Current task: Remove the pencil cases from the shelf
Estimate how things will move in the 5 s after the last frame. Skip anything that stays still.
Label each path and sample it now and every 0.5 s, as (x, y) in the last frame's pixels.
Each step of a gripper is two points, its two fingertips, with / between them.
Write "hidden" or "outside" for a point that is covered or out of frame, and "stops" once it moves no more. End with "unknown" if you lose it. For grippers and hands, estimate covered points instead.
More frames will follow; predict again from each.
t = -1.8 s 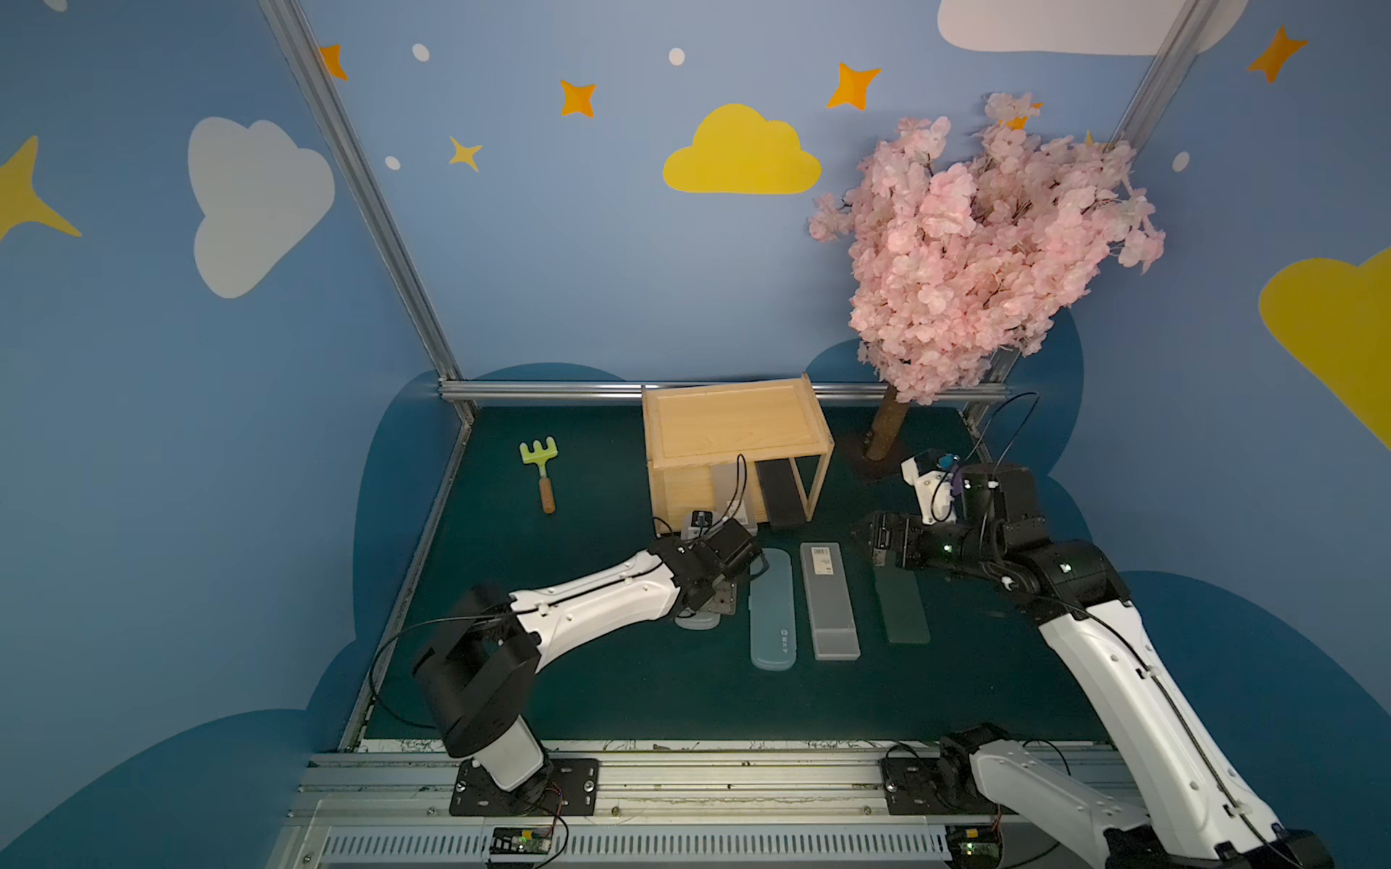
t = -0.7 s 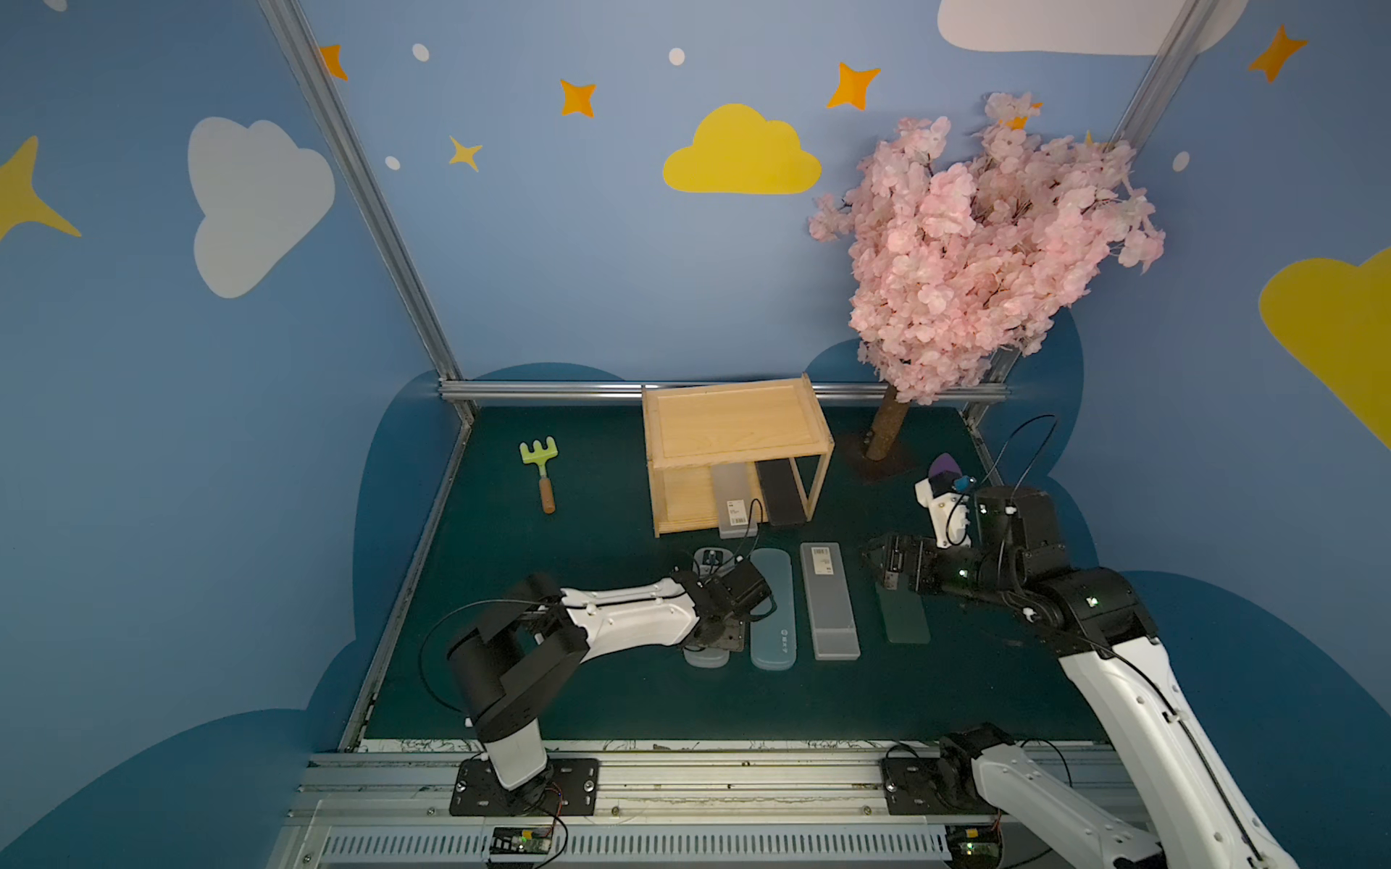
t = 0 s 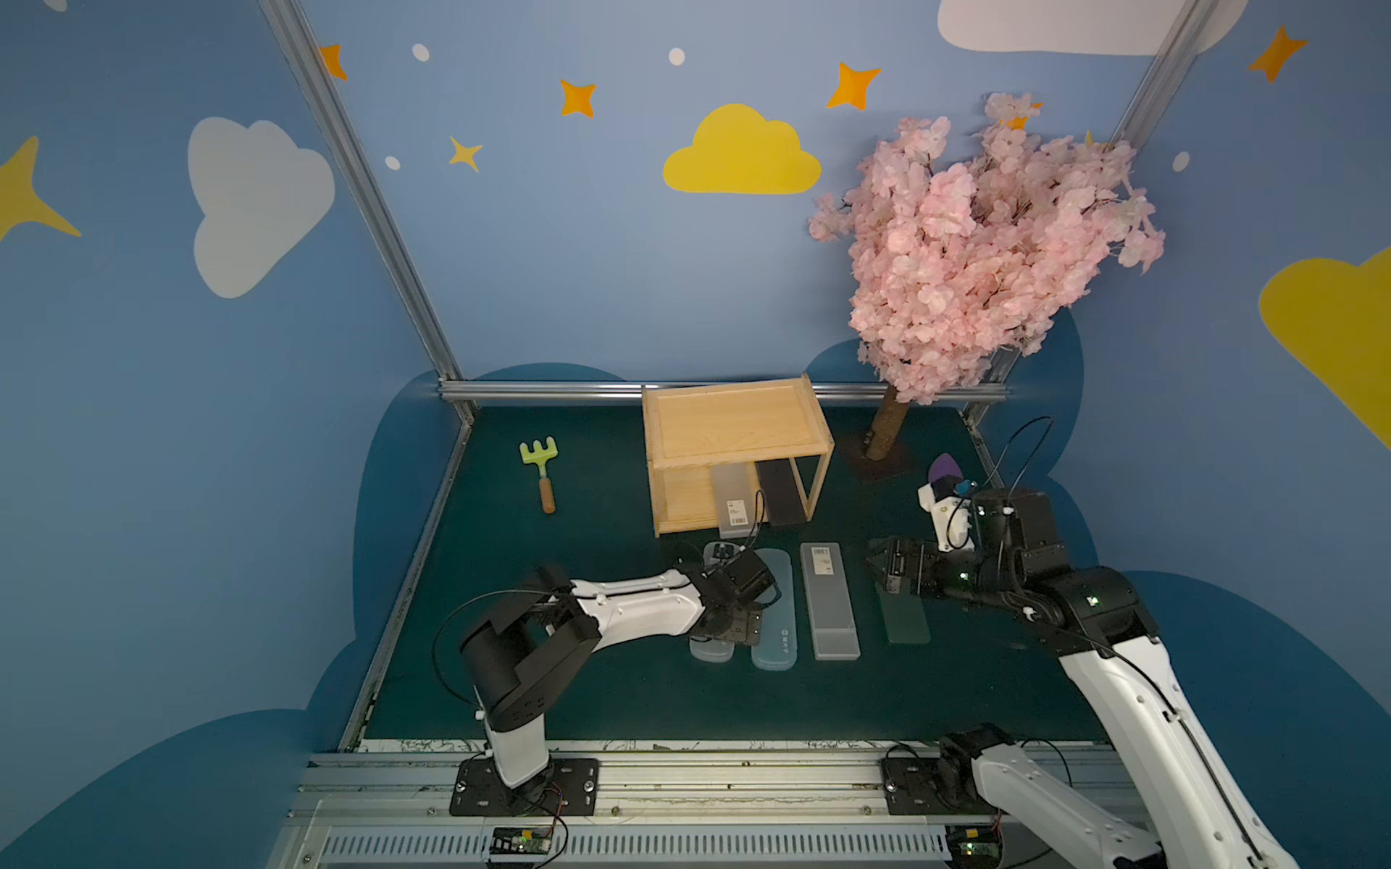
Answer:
clear rectangular pencil case: (730, 493) (730, 493) (730, 493) (734, 490) (735, 487) (735, 488) (737, 489) (730, 494) (721, 511) (720, 519) (722, 524)
robot's left gripper: (695, 617)/(747, 625) (691, 555)/(747, 560) (702, 526)/(752, 530) (711, 516)/(760, 520) (708, 516)/(755, 520) (712, 516)/(754, 519) (715, 519)/(748, 521) (701, 522)/(737, 525) (686, 545)/(723, 550) (684, 558)/(720, 563) (686, 561)/(721, 566)
robot's right gripper: (862, 558)/(912, 563) (853, 551)/(902, 556) (844, 539)/(892, 544) (840, 535)/(888, 540) (837, 536)/(886, 541) (837, 536)/(886, 540) (839, 535)/(888, 539) (832, 535)/(879, 539) (785, 532)/(822, 535) (773, 526)/(813, 528) (751, 465)/(789, 467)

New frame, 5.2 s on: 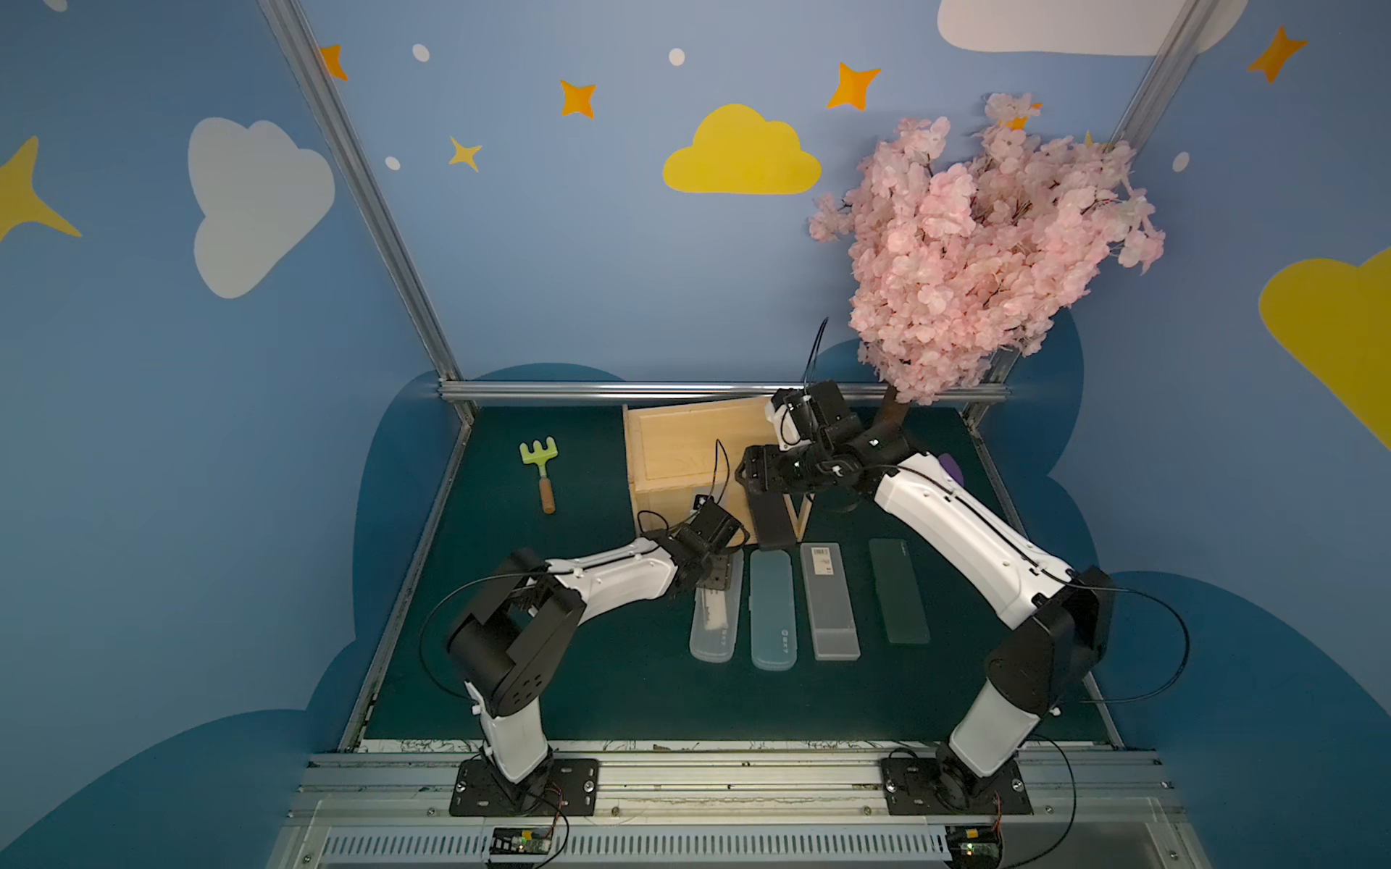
clear rectangular pencil case: (722, 524) (720, 529) (717, 537) (694, 546) (668, 563) (653, 588) (640, 594) (648, 595) (658, 595) stops
robot's left gripper: (687, 562)/(722, 567) (688, 566)/(723, 571) (687, 575)/(723, 582) (669, 585)/(705, 592) (638, 599)/(676, 604) (625, 621)/(662, 626) (605, 645)/(643, 647) (620, 636)/(658, 638) (636, 641)/(672, 645) (632, 632)/(685, 640) (614, 523)/(671, 522)
robot's right gripper: (736, 476)/(774, 476) (727, 476)/(766, 476) (711, 488)/(749, 490) (682, 485)/(721, 486) (647, 498)/(688, 495) (644, 539)/(686, 530) (713, 522)/(756, 514) (766, 502)/(809, 498) (780, 501)/(822, 499) stops

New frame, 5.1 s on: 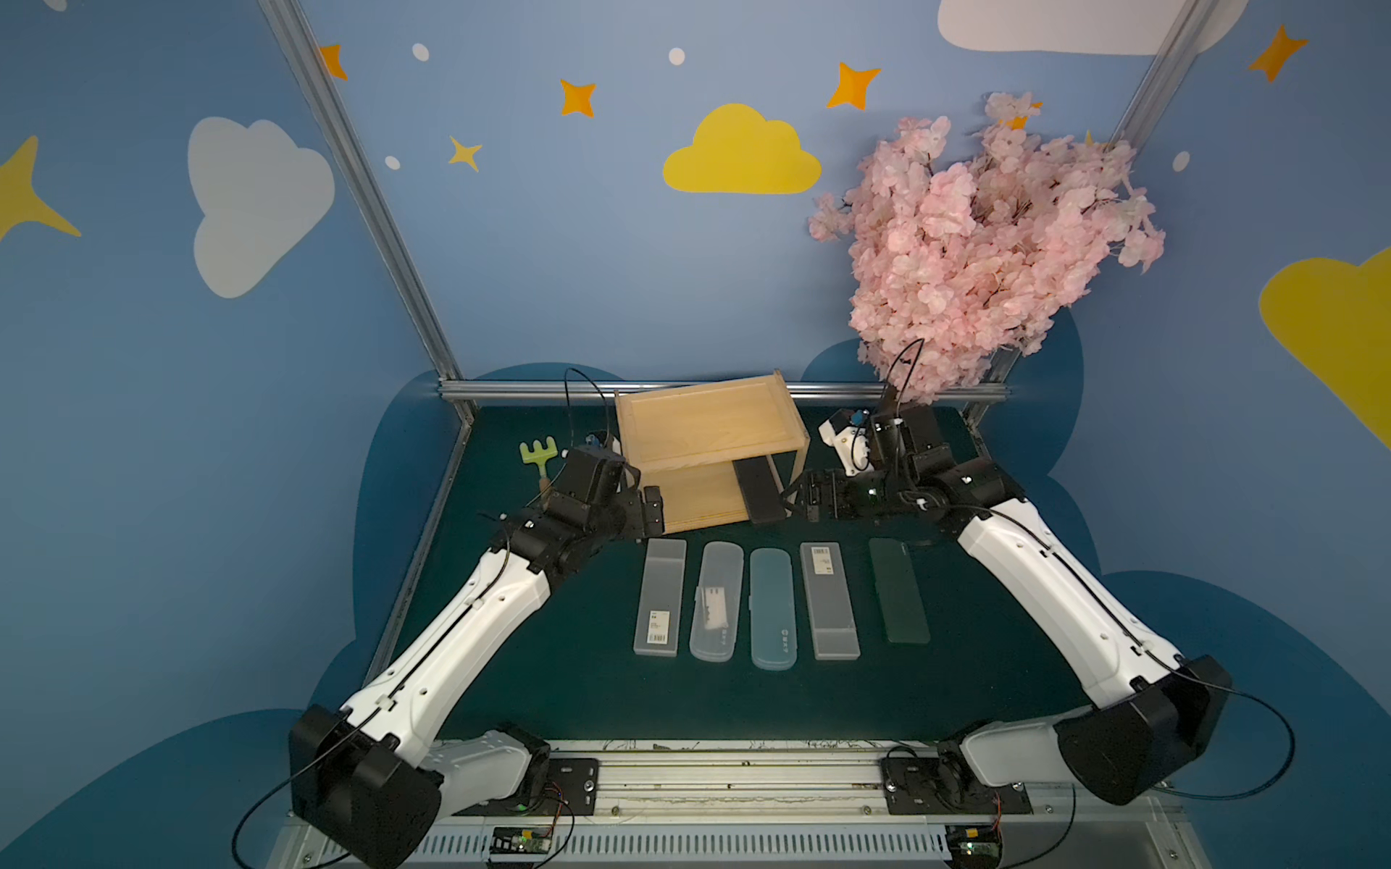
robot's left gripper: (605, 507)/(660, 502) (607, 499)/(657, 494) (600, 494)/(648, 489) (596, 466)/(643, 460) (641, 497)/(691, 497) (625, 498)/(675, 495) (608, 461)/(654, 453) (618, 467)/(664, 461) (670, 507)/(719, 513) (743, 511)/(791, 523) (757, 494)/(803, 507)
robot's right gripper: (780, 500)/(822, 500) (781, 504)/(822, 504) (780, 507)/(821, 508) (779, 508)/(821, 509) (779, 507)/(820, 510) (781, 512)/(822, 516) (781, 512)/(822, 516) (777, 515)/(818, 520) (782, 507)/(823, 512) (814, 512)/(856, 518) (832, 510)/(874, 518)

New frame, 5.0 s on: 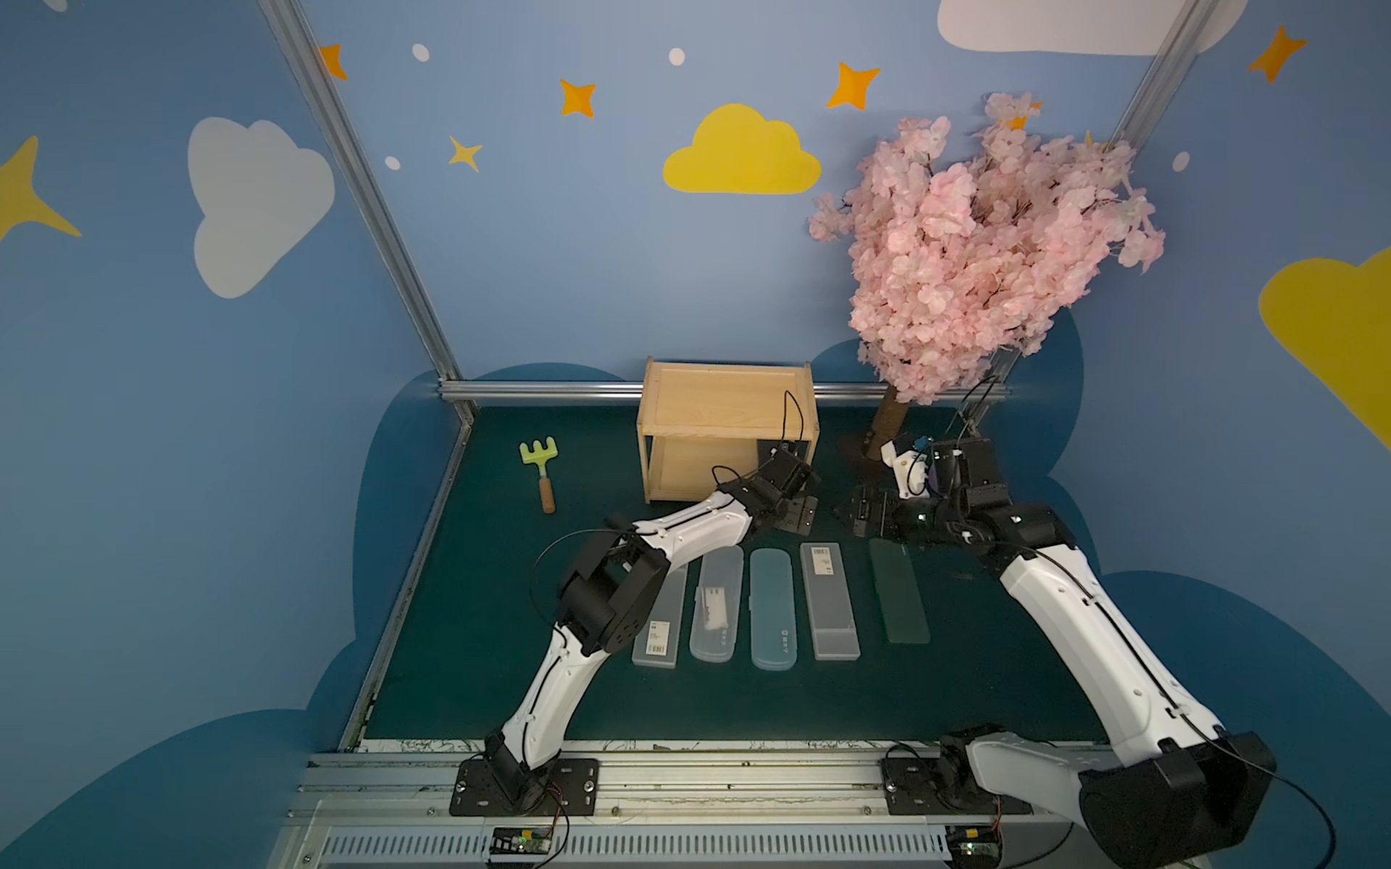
robot's left gripper: (757, 494)/(803, 507) (759, 494)/(803, 509) (763, 499)/(792, 509) (753, 506)/(791, 520) (751, 497)/(800, 511) (688, 512)/(740, 524) (649, 519)/(701, 525) (644, 523)/(695, 529) (643, 526)/(694, 532) stops
robot's right gripper: (832, 510)/(874, 518) (837, 508)/(879, 517) (838, 508)/(880, 516) (837, 511)/(879, 520) (821, 523)/(860, 531) (779, 517)/(823, 515) (759, 510)/(803, 505) stops

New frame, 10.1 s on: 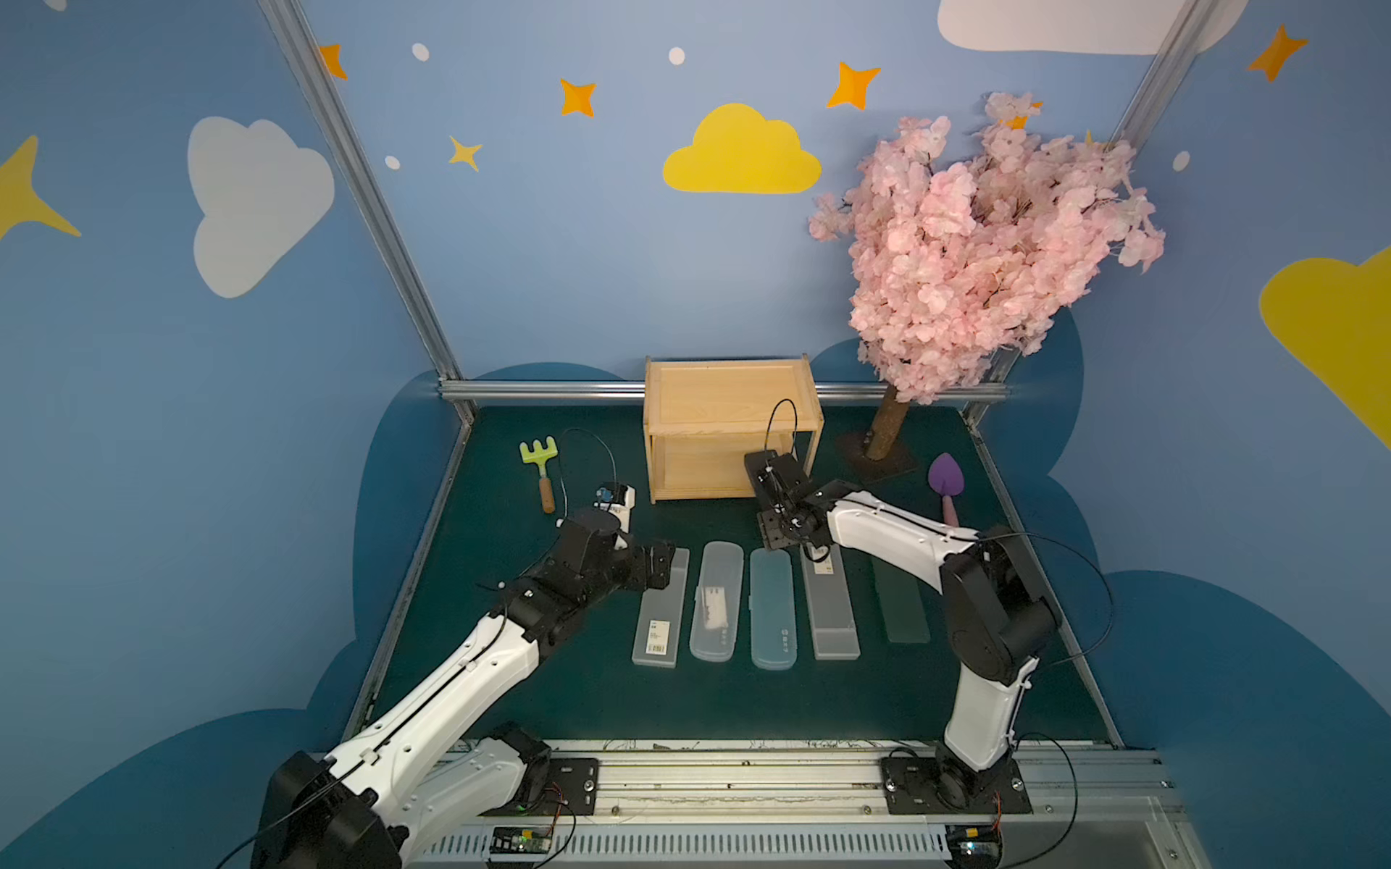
black pencil case: (769, 495) (751, 506) (717, 539) (705, 540) (689, 551) (679, 557) (676, 557) (673, 558) (669, 558) (646, 564) (604, 578)
robot's left gripper: (619, 540)/(672, 546) (600, 544)/(653, 541) (618, 545)/(655, 526) (611, 540)/(649, 518) (610, 537)/(658, 510) (623, 555)/(666, 520) (629, 549)/(670, 511) (632, 544)/(663, 516) (632, 546)/(661, 519) (605, 549)/(637, 527) (575, 546)/(614, 546)
robot's right gripper: (771, 531)/(804, 522) (758, 553)/(794, 538) (733, 595)/(768, 573) (722, 594)/(757, 569) (706, 610)/(737, 581) (696, 613)/(727, 582) (689, 610)/(720, 579) (687, 611)/(717, 580) (679, 616)/(723, 574) (736, 578)/(790, 550) (789, 563)/(846, 545)

